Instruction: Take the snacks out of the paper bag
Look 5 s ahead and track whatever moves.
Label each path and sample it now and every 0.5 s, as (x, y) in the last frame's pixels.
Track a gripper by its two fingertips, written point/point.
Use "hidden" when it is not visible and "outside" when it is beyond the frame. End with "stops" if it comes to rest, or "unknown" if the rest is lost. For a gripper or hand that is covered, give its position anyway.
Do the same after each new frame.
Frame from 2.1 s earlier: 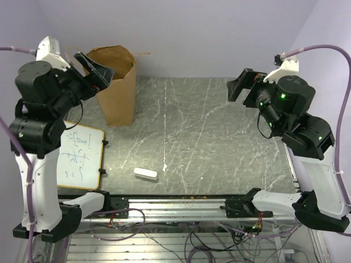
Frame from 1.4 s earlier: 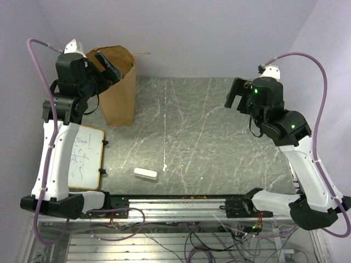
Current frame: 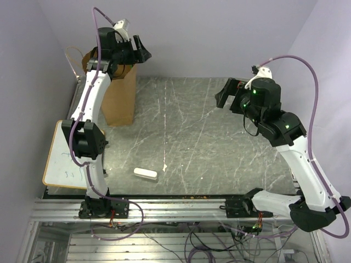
brown paper bag: (113, 85) (113, 85) (113, 85) (113, 85) (113, 85) (113, 85) (114, 85) (117, 86) (153, 94) (170, 100) (170, 100)
robot's left gripper: (140, 57)/(153, 56) (150, 58)/(150, 58) (140, 58)/(152, 57) (130, 56)/(141, 56) (135, 59)/(146, 60) (132, 62)/(144, 62) (142, 54)/(143, 54) (156, 63)/(156, 63) (186, 79)/(186, 79) (196, 85)/(203, 85) (147, 66)/(161, 62)
robot's right gripper: (217, 95)/(238, 100) (217, 96)/(239, 101) (219, 100)/(240, 106) (218, 100)/(239, 105) (218, 100)/(240, 105) (218, 99)/(239, 104) (217, 99)/(239, 103) (216, 99)/(238, 103) (213, 102)/(234, 106) (205, 92)/(223, 100) (197, 85)/(214, 95)

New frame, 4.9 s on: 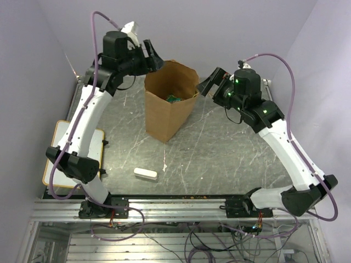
brown paper bag: (170, 100) (170, 100) (170, 100) (168, 99) (156, 96) (134, 94) (146, 106) (158, 118) (163, 125) (163, 128) (161, 128)
green chips bag: (172, 105) (172, 105) (172, 105) (170, 105) (160, 103) (142, 102) (153, 115) (164, 127) (167, 133) (169, 136) (168, 136)
robot's left gripper: (152, 67)/(166, 64) (130, 65)/(140, 58) (146, 63)/(150, 59) (149, 52)/(149, 52) (131, 43)/(131, 43) (130, 48)/(130, 48) (160, 81)/(160, 81) (171, 95)/(171, 95) (175, 105)/(175, 105) (176, 101)/(176, 101) (180, 97)/(180, 97)
robot's right gripper: (197, 86)/(214, 96) (202, 84)/(216, 96) (200, 88)/(207, 97) (198, 92)/(198, 93) (173, 84)/(173, 84) (168, 112)/(168, 113) (179, 136)/(179, 136) (189, 145)/(192, 145) (193, 133)/(207, 132) (186, 129)/(195, 134) (175, 143)/(182, 150)

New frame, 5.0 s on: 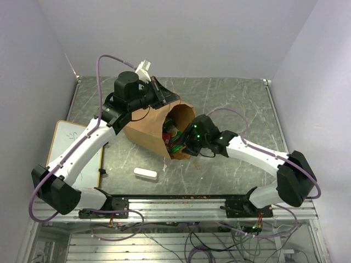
brown paper bag: (161, 128) (160, 128) (160, 128) (157, 126) (155, 118) (155, 116) (154, 115) (159, 117) (159, 118) (159, 116) (159, 114)
green chips bag: (168, 136) (169, 136) (169, 136) (169, 135) (163, 124) (160, 123) (159, 119) (168, 105) (177, 71) (198, 74) (214, 85)
teal snack packet: hidden hidden hidden hidden hidden (141, 117) (144, 119) (150, 121) (154, 118) stops
robot's left gripper: (180, 97)/(180, 97) (180, 96)/(180, 96) (179, 99)/(179, 99) (169, 99)/(169, 99) (161, 97)/(161, 97) (155, 95)/(155, 95) (158, 88)/(158, 88) (154, 81)/(154, 81) (147, 77)/(147, 77) (138, 72)/(138, 72) (137, 71)/(137, 71)
robot's right gripper: (174, 143)/(182, 150) (178, 145)/(185, 151) (175, 142)/(181, 148) (174, 139)/(179, 144) (172, 126)/(173, 127) (168, 114)/(168, 114) (166, 103)/(167, 103) (173, 77)/(174, 77) (191, 34)/(191, 35) (237, 31)/(238, 31) (231, 67)/(231, 67)

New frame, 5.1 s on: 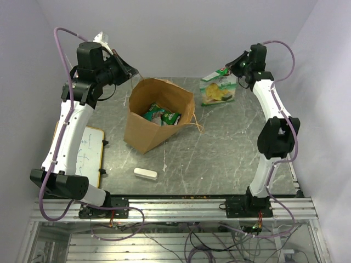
brown paper bag: (159, 114) (159, 115) (159, 115) (158, 114) (158, 115) (153, 110) (148, 108) (152, 117) (151, 119) (151, 123) (152, 125)
green chips bag: (218, 88) (224, 106) (230, 120) (232, 123) stops
teal snack packet: (154, 115) (154, 115) (154, 115) (154, 115) (155, 115) (150, 110) (144, 107) (148, 113) (150, 121) (152, 130) (151, 133)
robot's left gripper: (138, 71)/(138, 71) (139, 71)/(139, 71) (141, 74)/(141, 74) (141, 74)/(141, 74) (140, 70)/(140, 70) (144, 61)/(144, 61) (148, 72)/(148, 72) (169, 90)/(169, 90) (168, 103)/(168, 103) (156, 108)/(156, 108) (155, 110)/(155, 110)
robot's right gripper: (227, 65)/(227, 66) (242, 103)/(242, 103) (248, 139)/(250, 142) (230, 119)/(241, 126) (183, 139)/(190, 144) (158, 139)/(165, 145) (156, 134)/(163, 140) (204, 126)/(213, 130) (176, 148)/(179, 135) (170, 144)/(169, 132) (149, 152)/(148, 140)

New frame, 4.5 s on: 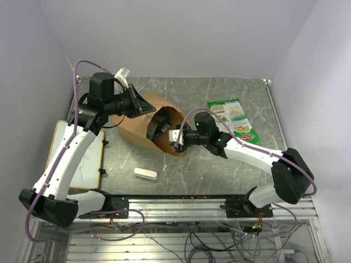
teal snack packet: (152, 130) (151, 133) (150, 135) hidden hidden (153, 131) (161, 135) (174, 133) (188, 131) (203, 130) (218, 129)
robot's left gripper: (155, 109)/(155, 109) (155, 110)/(155, 110) (154, 110)/(154, 110) (155, 110)/(155, 110) (152, 110)/(152, 110) (147, 106)/(147, 106) (148, 106)/(148, 106) (148, 109)/(148, 109) (143, 117)/(143, 117) stops
robot's right gripper: (170, 144)/(169, 132) (149, 151)/(148, 140) (160, 136)/(160, 124) (154, 131)/(151, 119) (149, 126)/(149, 125) (159, 124)/(159, 123) (171, 130)/(172, 130) (187, 135)/(187, 135) (219, 115)/(219, 114) (245, 115)/(245, 115) (238, 131)/(238, 130)

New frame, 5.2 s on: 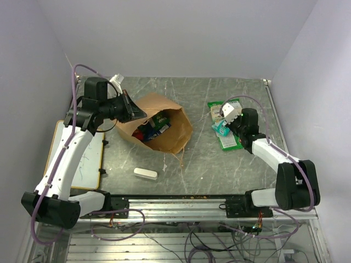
robot's left gripper: (146, 114)/(146, 114) (148, 114)/(148, 114) (150, 115)/(150, 115) (152, 121)/(152, 121) (149, 126)/(149, 126) (150, 128)/(150, 128) (153, 119)/(153, 119) (154, 126)/(154, 126) (153, 122)/(153, 122) (154, 117)/(154, 117) (153, 113)/(153, 113)
robot's right gripper: (235, 124)/(235, 123) (234, 122)/(236, 120) (230, 131)/(242, 120) (189, 148)/(195, 132) (160, 154)/(162, 144) (164, 157)/(165, 143) (158, 152)/(159, 147) (148, 153)/(150, 143) (145, 143)/(151, 127) (141, 137)/(152, 122) (143, 126)/(145, 124)

